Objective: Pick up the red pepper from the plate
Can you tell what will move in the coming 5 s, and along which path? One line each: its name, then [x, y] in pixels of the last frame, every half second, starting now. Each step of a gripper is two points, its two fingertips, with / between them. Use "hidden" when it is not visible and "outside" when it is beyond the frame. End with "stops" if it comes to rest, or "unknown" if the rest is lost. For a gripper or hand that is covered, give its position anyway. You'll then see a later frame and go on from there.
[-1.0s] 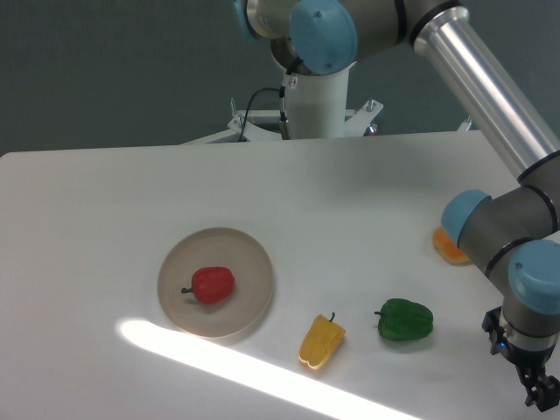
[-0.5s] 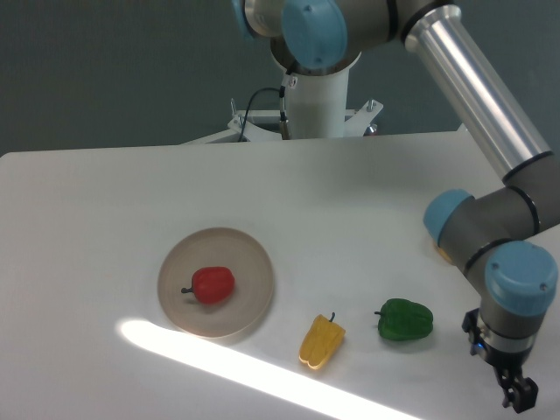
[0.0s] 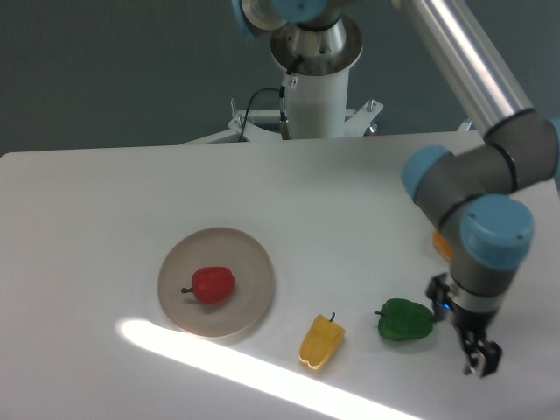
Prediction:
red pepper: [212, 285] [212, 285] [212, 285] [212, 285] [212, 285] [212, 285] [212, 285] [214, 286] [223, 290] [232, 294] [240, 297]
robot gripper: [484, 373]/[461, 341] [390, 317]/[369, 287] [285, 280]/[265, 252] [235, 277]/[215, 250] [224, 287]/[204, 261] [222, 293]/[203, 266] [221, 298]/[202, 272] [222, 303]/[204, 276] [231, 305]/[214, 280] [241, 308]/[225, 283] [248, 311]/[233, 285]

